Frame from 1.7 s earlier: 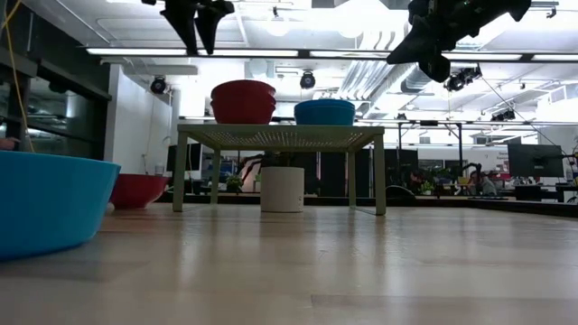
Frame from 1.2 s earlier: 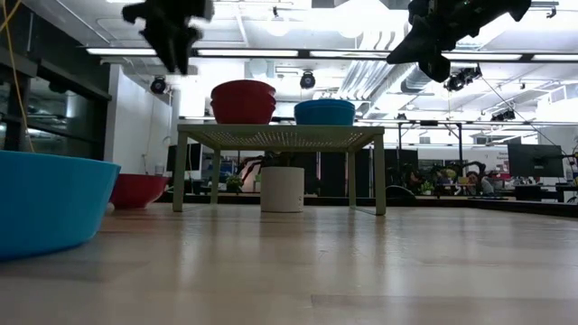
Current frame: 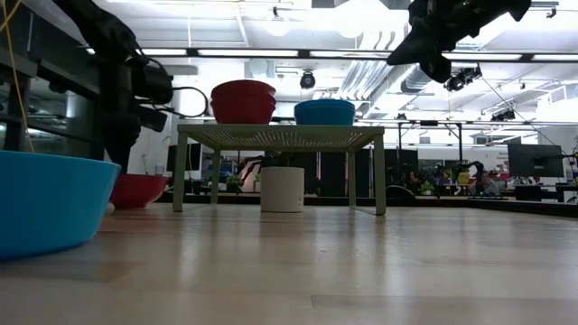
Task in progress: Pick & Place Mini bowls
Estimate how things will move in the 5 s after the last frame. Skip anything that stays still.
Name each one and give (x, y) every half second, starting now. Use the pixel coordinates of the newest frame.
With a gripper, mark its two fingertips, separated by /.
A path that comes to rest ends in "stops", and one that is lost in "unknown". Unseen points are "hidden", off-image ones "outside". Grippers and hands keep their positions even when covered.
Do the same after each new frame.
red mini bowl: (135, 190) (135, 190) (135, 191) (136, 191) (142, 186) (149, 154) (177, 105) (205, 75) (224, 70) (235, 82) (241, 89)
robot's left gripper: (127, 173)/(127, 172) (115, 185)/(122, 183) (114, 190)/(123, 187) (121, 187)/(122, 187) (134, 182)/(134, 182) (144, 149)/(144, 149) (171, 104)/(171, 104) (198, 76)/(198, 75) (215, 69)/(215, 69) (232, 88)/(232, 88) (226, 92)/(226, 92)
robot's right gripper: (386, 62)/(386, 62) (386, 63)/(386, 63) (386, 64)/(386, 64) (386, 64)/(386, 64) (386, 64)/(386, 64) (386, 63)/(386, 63) (387, 61)/(387, 61) (387, 61)/(387, 61) (387, 66)/(387, 66) (392, 72)/(392, 72) (394, 74)/(394, 74)

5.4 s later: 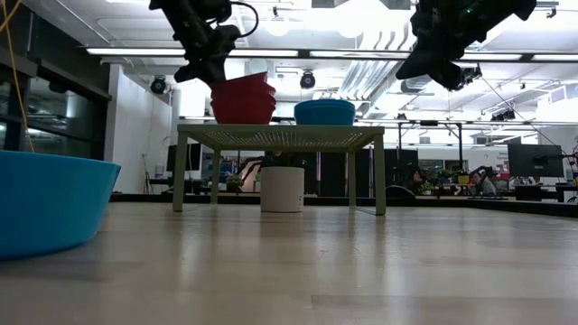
robot's left gripper: (224, 93)/(225, 93) (225, 93)/(226, 92) (226, 93)/(233, 87) (238, 78)/(242, 74) (212, 76)/(214, 72) (167, 82)/(167, 79) (132, 118)/(131, 113) (120, 142)/(115, 136) (113, 144)/(104, 138) (88, 165)/(80, 161) (75, 177)/(66, 174)
robot's right gripper: (396, 77)/(396, 77) (396, 77)/(396, 77) (399, 80)/(399, 80) (400, 81)/(400, 81) (400, 81)/(400, 81) (405, 85)/(405, 85) (425, 65)/(425, 65) (432, 65)/(432, 65) (436, 66)/(436, 66) stops

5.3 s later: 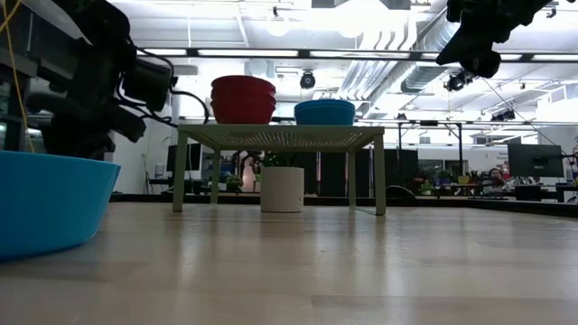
blue mini bowl: hidden hidden hidden hidden (182, 42) (264, 6) (307, 2) (322, 1) (329, 1) (332, 0) (335, 7)
robot's left gripper: (71, 184)/(62, 181) (79, 193)/(74, 191) (75, 191)/(75, 191) (103, 138)/(103, 138) (174, 48)/(174, 48) (246, 1)/(246, 1) outside outside outside outside outside
robot's right gripper: (437, 61)/(437, 62) (437, 62)/(437, 62) (438, 58)/(438, 58) (441, 55)/(441, 55) (437, 37)/(437, 37) (415, 2)/(413, 8) outside outside outside outside outside

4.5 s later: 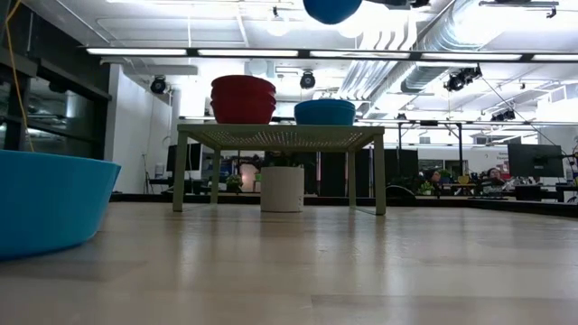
blue mini bowl: (332, 0) (335, 7) (338, 14) (341, 21) (335, 43) (329, 66) (327, 89) (325, 102) (325, 104) stops
robot's left gripper: outside outside outside outside outside (218, 15)/(212, 19) (187, 35)/(185, 39) (173, 35)/(172, 37) (172, 38)/(170, 39) (166, 52)/(162, 52) (132, 78)/(118, 70)
robot's right gripper: outside outside (358, 4)/(358, 4) (356, 26)/(356, 26) (347, 45)/(347, 45) (340, 77)/(340, 77) (347, 96)/(347, 96) (343, 113)/(343, 113) (339, 99)/(346, 104) (347, 67)/(352, 71) (373, 45)/(376, 48)

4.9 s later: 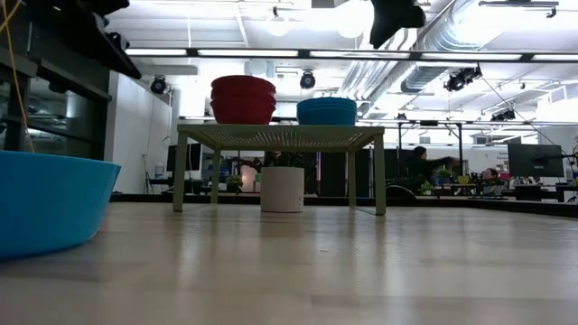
red mini bowl: hidden hidden hidden hidden hidden hidden hidden hidden (7, 53) (71, 44) (178, 28)
robot's left gripper: (140, 77)/(129, 72) (83, 86)/(60, 66) (49, 101)/(22, 79) outside outside outside outside outside outside (111, 15)/(111, 14) (183, 7)/(183, 7)
robot's right gripper: (372, 45)/(375, 48) (380, 48)/(382, 53) (391, 38)/(392, 44) (403, 21)/(402, 29) (406, 17)/(404, 25) (405, 16)/(403, 24) (405, 16)/(403, 24) (405, 16)/(403, 24) (407, 16)/(405, 24) (422, 38)/(422, 45) (422, 38)/(422, 45)

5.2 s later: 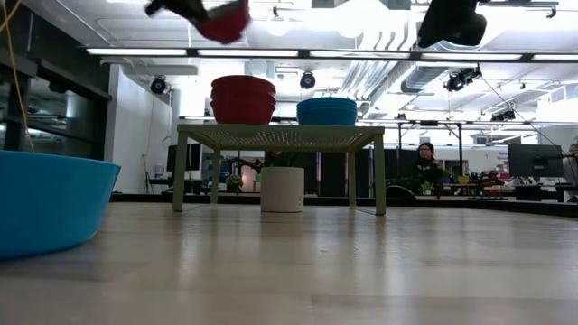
red mini bowl: (221, 22) (229, 49) (236, 76) (242, 86) stops
robot's left gripper: (205, 29)/(205, 28) (229, 68)/(229, 68) (218, 83)/(218, 83) (225, 87)/(225, 87) (227, 92)/(235, 86) (219, 57)/(228, 51) (217, 34)/(222, 25) (198, 11)/outside (110, 52)/(97, 30) (41, 122)/(21, 103) (21, 161)/(1, 146)
robot's right gripper: (421, 39)/(421, 46) (430, 49)/(431, 55) (434, 50)/(436, 56) (436, 51)/(437, 58) (440, 54)/(441, 60) (441, 54)/(442, 60) (443, 53)/(443, 59) (452, 52)/(452, 58) (483, 51)/(483, 56) (496, 40)/(494, 46) (505, 31)/(503, 38)

